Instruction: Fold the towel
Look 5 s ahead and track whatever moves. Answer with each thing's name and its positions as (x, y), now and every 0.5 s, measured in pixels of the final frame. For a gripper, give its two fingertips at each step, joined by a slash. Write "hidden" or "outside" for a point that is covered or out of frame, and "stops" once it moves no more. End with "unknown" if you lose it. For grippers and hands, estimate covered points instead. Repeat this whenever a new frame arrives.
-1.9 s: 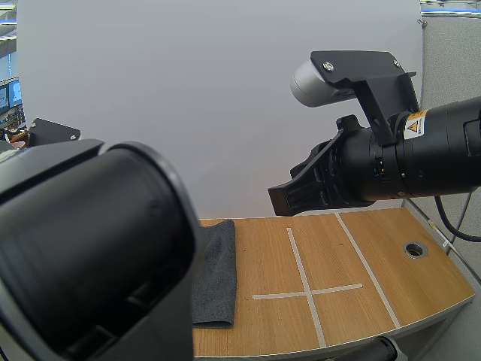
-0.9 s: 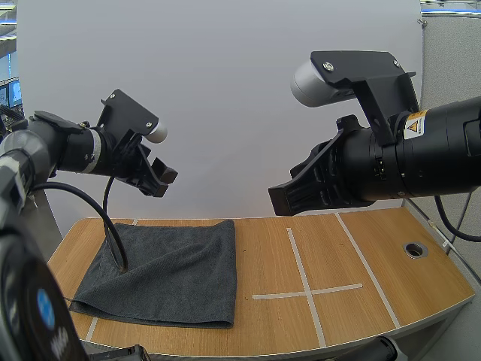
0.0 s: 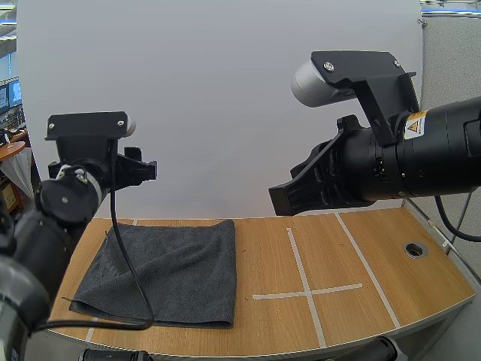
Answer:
left gripper: (136, 156)/(99, 158) (137, 161)/(99, 164) (136, 161)/(99, 164) (124, 169)/(88, 171) (113, 181)/(79, 183) (116, 193)/(85, 192) (117, 203)/(88, 201) (110, 209)/(83, 208) (105, 213)/(80, 213) (106, 226)/(82, 225) (105, 230)/(83, 231)
right gripper: (293, 180)/(334, 180) (293, 180)/(334, 180) (293, 180)/(334, 180) (280, 182)/(314, 183) (259, 189)/(286, 189) (242, 203)/(268, 198) (228, 216)/(254, 206) (228, 222)/(254, 211) (226, 230)/(252, 218) (224, 243)/(248, 230) (227, 254)/(250, 240)

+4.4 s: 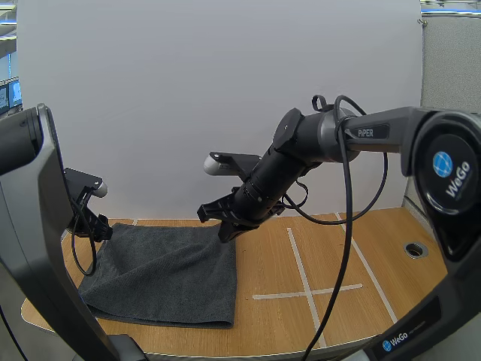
left gripper: (106, 225)/(82, 223) (105, 229)/(83, 229) (104, 233)/(84, 235) (106, 238)/(88, 239) (111, 245)/(94, 240) (116, 251)/(100, 242) (120, 254)/(104, 244) (123, 255)/(109, 247) (118, 255)/(114, 253) (114, 255)/(111, 252) (103, 250)/(100, 248)
right gripper: (223, 241)/(248, 228) (226, 252)/(249, 238) (229, 263)/(251, 249) (230, 269)/(251, 254) (230, 272)/(250, 257) (229, 275)/(250, 260) stops

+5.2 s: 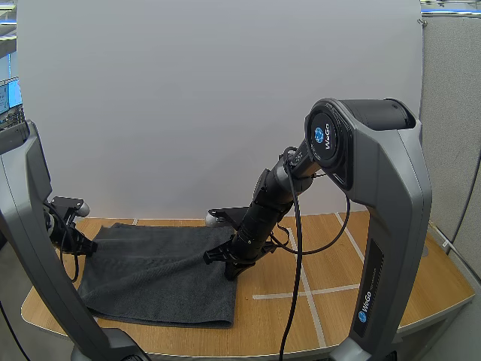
left gripper: (96, 248)/(93, 246) (94, 245)/(91, 243) (99, 246)/(91, 239) (103, 246)/(90, 235) (98, 222)/(85, 211) (92, 208)/(79, 198) (96, 218)/(82, 209) (100, 227)/(86, 218) (109, 232)/(95, 223) stops
right gripper: (228, 279)/(249, 262) (228, 279)/(249, 262) (228, 279)/(249, 263) (228, 280)/(249, 263) (226, 268)/(247, 253) (223, 268)/(245, 254) (223, 272)/(245, 257) (222, 275)/(244, 259) stops

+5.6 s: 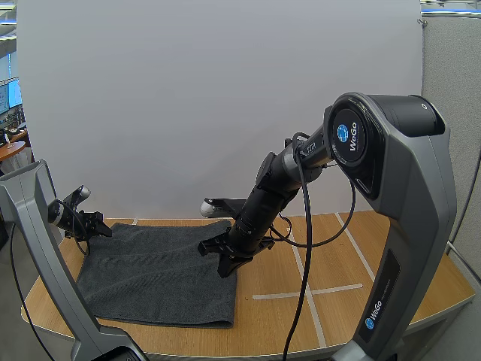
left gripper: (111, 235)/(98, 226) (110, 233)/(97, 225) (108, 231)/(95, 223) (111, 228)/(98, 220) (115, 224)/(101, 217) (115, 220)/(102, 213) (105, 214)/(92, 206) (95, 207)/(81, 198) (95, 193)/(79, 185) (104, 172)/(82, 166) (127, 145)/(97, 142)
right gripper: (222, 276)/(243, 260) (222, 276)/(243, 260) (222, 276)/(243, 260) (222, 276)/(243, 260) (222, 277)/(243, 260) (222, 276)/(244, 259) (225, 269)/(247, 255) (227, 263)/(249, 250) (229, 260)/(251, 247) (231, 256)/(253, 244) (232, 255)/(253, 243)

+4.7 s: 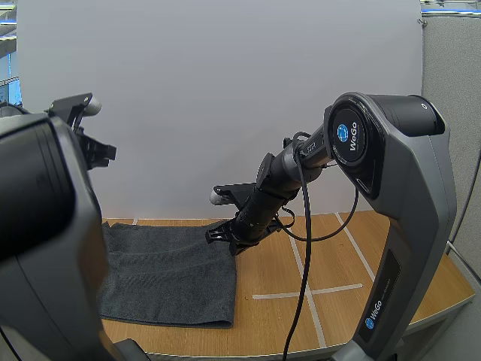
left gripper: (107, 163)/(83, 158) (139, 133)/(107, 132) (171, 104)/(132, 105) (142, 121)/(99, 124) (128, 148)/(83, 152) (131, 162)/(86, 167) (129, 158)/(84, 163) stops

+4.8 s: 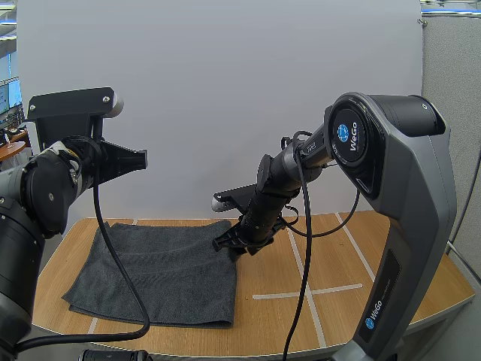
dark grey towel: (162, 274) (162, 274) (162, 274) (161, 274) (161, 274) (160, 275) (179, 275) (195, 276) (212, 276) (222, 276) (222, 276)
left gripper: (129, 156)/(83, 161) (129, 156)/(83, 162) (123, 161)/(77, 161) (122, 162)/(77, 162) (122, 162)/(77, 162) (122, 162)/(77, 162) (121, 159)/(76, 159) (120, 160)/(75, 159) (119, 162)/(75, 160) (121, 169)/(77, 163) (124, 178)/(80, 166)
right gripper: (232, 261)/(252, 254) (236, 246)/(264, 247) (225, 256)/(250, 259) (216, 261)/(240, 264) (210, 265)/(230, 266) (216, 264)/(220, 265) (248, 262)/(251, 263) (265, 262)/(268, 264) (282, 262)/(286, 264) (290, 249)/(302, 250) (286, 229)/(310, 228)

